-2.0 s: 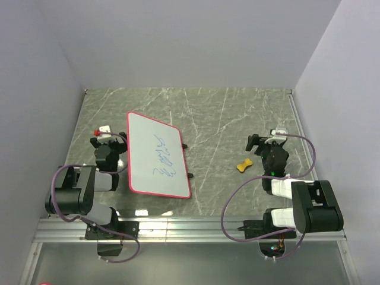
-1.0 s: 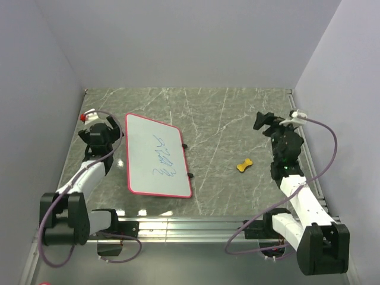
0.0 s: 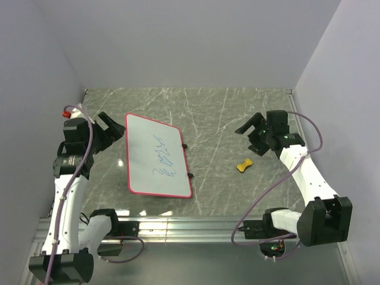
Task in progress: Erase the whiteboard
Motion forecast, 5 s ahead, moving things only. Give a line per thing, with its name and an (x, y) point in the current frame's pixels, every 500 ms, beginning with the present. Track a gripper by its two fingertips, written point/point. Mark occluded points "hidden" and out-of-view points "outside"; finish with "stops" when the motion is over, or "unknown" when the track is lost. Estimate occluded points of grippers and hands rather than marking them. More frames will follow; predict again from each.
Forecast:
yellow bone-shaped eraser: (245, 165) (245, 165) (245, 165) (244, 164) (231, 156) (188, 135) (168, 134) (182, 153) (167, 147) (158, 148) (180, 161)
robot's left gripper: (107, 139)/(123, 127) (133, 151)/(139, 147) (141, 146)/(143, 145) (142, 145)/(144, 144) (142, 145)/(144, 144) (145, 144)/(147, 142) stops
robot's right gripper: (237, 131)/(249, 146) (237, 146)/(251, 160) (236, 164)/(250, 177) (237, 158)/(247, 168) (241, 162)/(241, 163) (177, 126)/(178, 127) (156, 121)/(158, 123) (181, 154)/(183, 156) (167, 147)/(170, 149) (151, 145)/(155, 146) (179, 161)/(183, 163)

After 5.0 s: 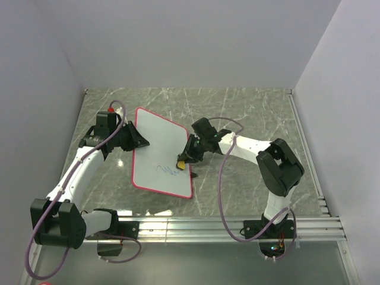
yellow bone-shaped eraser: (182, 162) (165, 164) (161, 171) (179, 173) (176, 170) (174, 169) (186, 173) (208, 155) (228, 154) stops
robot's left gripper: (146, 144)/(148, 143) (147, 144)/(149, 142) (148, 143)/(150, 142) (147, 144)/(149, 143) (148, 144)/(150, 143) (146, 145)/(149, 144) (147, 144)/(149, 143) (148, 144)/(150, 143) (147, 144)/(150, 143) (137, 153)/(151, 149) (121, 141)/(141, 135)
robot's right gripper: (179, 161)/(183, 163) (142, 156)/(146, 156) (164, 170)/(168, 171) (178, 172)/(182, 173) (138, 158)/(141, 159) (169, 167)/(172, 168) (185, 172)/(188, 174) (201, 159)/(205, 161) (229, 156)/(233, 158) (224, 140)/(241, 150) (230, 111)/(244, 122)

